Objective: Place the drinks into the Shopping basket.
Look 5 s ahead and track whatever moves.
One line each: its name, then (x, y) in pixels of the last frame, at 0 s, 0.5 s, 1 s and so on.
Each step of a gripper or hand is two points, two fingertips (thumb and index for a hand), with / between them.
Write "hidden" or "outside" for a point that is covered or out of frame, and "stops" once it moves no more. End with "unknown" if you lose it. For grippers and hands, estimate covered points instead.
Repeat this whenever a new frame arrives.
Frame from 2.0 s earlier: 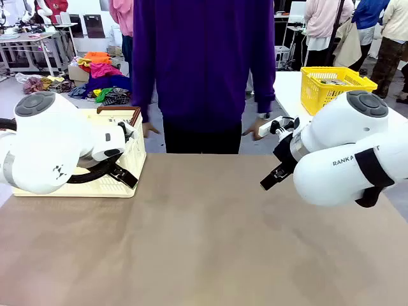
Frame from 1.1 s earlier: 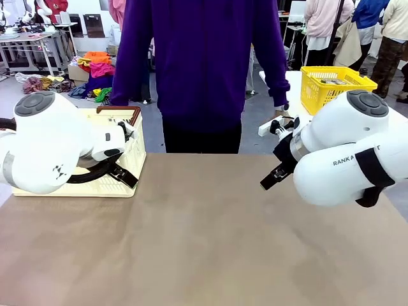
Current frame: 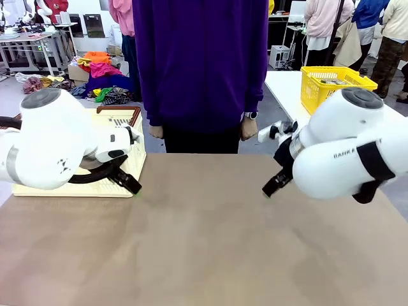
green soda can: (324, 93) (324, 93) (324, 93) (324, 93) (324, 93) (323, 90) (321, 74) (300, 101) (265, 156) (229, 210) (227, 218)
hand on the left: (162, 136)/(159, 138) (162, 138)/(159, 138) (163, 138)/(159, 138) (165, 138)/(161, 138) (184, 143)/(181, 145) (217, 145)/(214, 148) (212, 145)/(209, 148) (198, 142)/(194, 145) (178, 137)/(174, 140) (157, 133)/(153, 135) (163, 137)/(158, 139)
hand on the right: (242, 140)/(246, 139) (242, 142)/(246, 142) (242, 143)/(246, 142) (240, 142)/(245, 142) (281, 94)/(287, 95) (320, 67)/(327, 68) (319, 66)/(328, 64) (294, 99)/(300, 100) (255, 156)/(255, 163) (215, 214)/(210, 225) (231, 185)/(229, 195)
robot's left gripper: (136, 191)/(116, 178) (124, 192)/(102, 189) (24, 73)/(13, 101) outside outside outside stops
robot's right gripper: (285, 178)/(265, 192) (300, 189)/(278, 187) (407, 90)/(389, 59) outside stops

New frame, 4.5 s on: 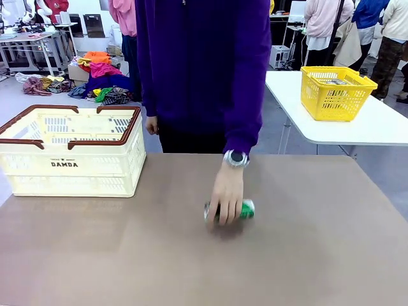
green soda can: (229, 210) (227, 218) (224, 225) (221, 231) stops
hand on the left: (157, 133)/(153, 135) (163, 137)/(158, 139) (168, 142)/(164, 144) (172, 144)/(168, 146) (170, 150)/(167, 153) (171, 150)/(167, 153) (173, 148)/(169, 150) (177, 145)/(173, 147) (188, 143)/(184, 146) (199, 144)/(195, 147) (191, 141)/(187, 143)
hand on the right: (215, 214)/(210, 225) (231, 185)/(229, 195) (246, 157)/(248, 165) (257, 138)/(260, 145) (246, 153)/(251, 158) (246, 153)/(251, 158) (245, 145)/(249, 149) (243, 139)/(246, 141) (271, 111)/(276, 112) (325, 65)/(333, 66) (326, 76)/(337, 74)
robot's left gripper: outside outside outside outside (30, 74)/(33, 120) (45, 126)/(50, 164) (47, 123)/(51, 162) (175, 250)/(165, 239) (231, 268)/(223, 231) (236, 260)/(224, 227) (225, 257)/(218, 228)

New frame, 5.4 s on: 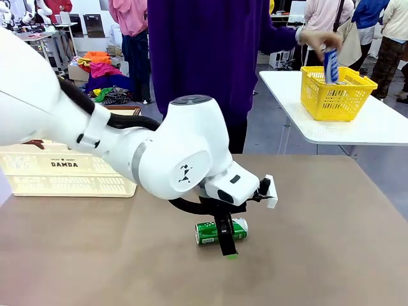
green soda can: (221, 231) (221, 231) (221, 231) (221, 231) (221, 231) (221, 231) (221, 231) (221, 231) (221, 231) (222, 234) (225, 241)
blue Pocari Sweat can: (331, 66) (307, 130) (283, 195) stops
hand on the left: (175, 134)/(171, 136) (170, 134)/(166, 136) (165, 134)/(161, 136) (171, 138)/(167, 140) (177, 142)/(173, 144) outside outside outside outside (168, 136)/(164, 138) (166, 137)/(162, 139)
hand on the right: (321, 58)/(334, 52) (298, 118)/(313, 120) (275, 178)/(293, 188) (262, 157)/(272, 163) (254, 144)/(257, 147) (258, 150)/(262, 154) (259, 153)/(263, 158) (253, 148)/(257, 152) (248, 143)/(251, 146) (237, 142)/(240, 145) (235, 143)/(239, 146)
robot's left gripper: (232, 257)/(229, 227) (223, 222)/(219, 198) (98, 146)/(93, 136) (110, 134)/(108, 127) (147, 153)/(146, 144) (210, 214)/(209, 192) (226, 242)/(224, 215) (222, 236)/(221, 209) (221, 250)/(223, 220) (222, 251)/(221, 222) (224, 261)/(223, 233)

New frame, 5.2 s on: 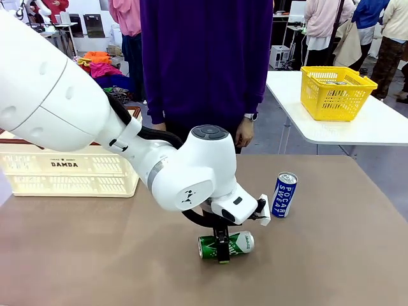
green soda can: (226, 245) (226, 237) (194, 190) (141, 118) (138, 120) (113, 114) (75, 106) (62, 112) (67, 135) (70, 145) (75, 152)
hand on the right: (236, 143)/(239, 147) outside outside outside outside (243, 122)/(245, 125) outside outside outside outside outside
robot's left gripper: (224, 261)/(223, 233) (227, 258)/(226, 241) (221, 219)/(220, 209) (150, 139)/(149, 133) (150, 143)/(150, 136) (123, 136)/(119, 130) (83, 116)/(74, 114) (75, 123)/(64, 122) (80, 145)/(70, 144) (84, 153)/(75, 153) (90, 153)/(72, 152)

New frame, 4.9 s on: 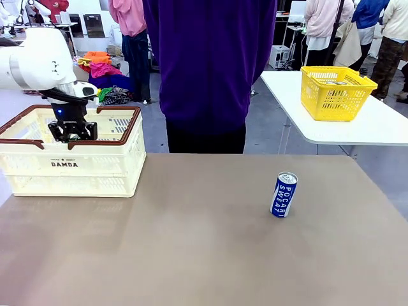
green soda can: (71, 147) (88, 171) (91, 176) stops
hand on the right: outside outside outside outside outside outside outside outside (298, 64)/(306, 60) (325, 82)/(332, 82) (324, 82)/(331, 82)
robot's left gripper: (89, 154)/(74, 153) (96, 136)/(70, 134) (76, 72)/(49, 82) (11, 51)/outside (10, 99)/outside stops
robot's right gripper: outside outside outside outside outside outside outside outside outside outside outside/(378, 111)

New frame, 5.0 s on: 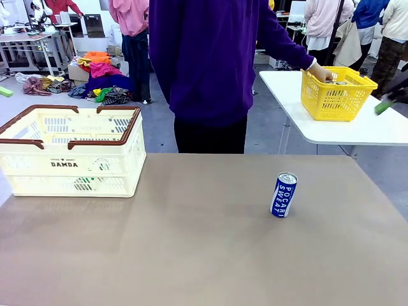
blue Pocari Sweat can: (329, 96) (294, 114) (258, 131) (232, 161) (239, 227) stops
hand on the right: (324, 82)/(331, 82) (287, 100)/(299, 103) (250, 119)/(266, 124) (221, 150)/(243, 159) (225, 201)/(245, 210) (220, 136)/(221, 143) outside outside outside outside outside
robot's right gripper: outside/(378, 111) (380, 146)/(342, 136) (332, 154)/(297, 150) outside/(404, 120) outside outside/(404, 118) (329, 149)/(298, 143) (304, 169)/(273, 169) (304, 186)/(273, 187) (301, 194)/(270, 194) (294, 196)/(276, 196)

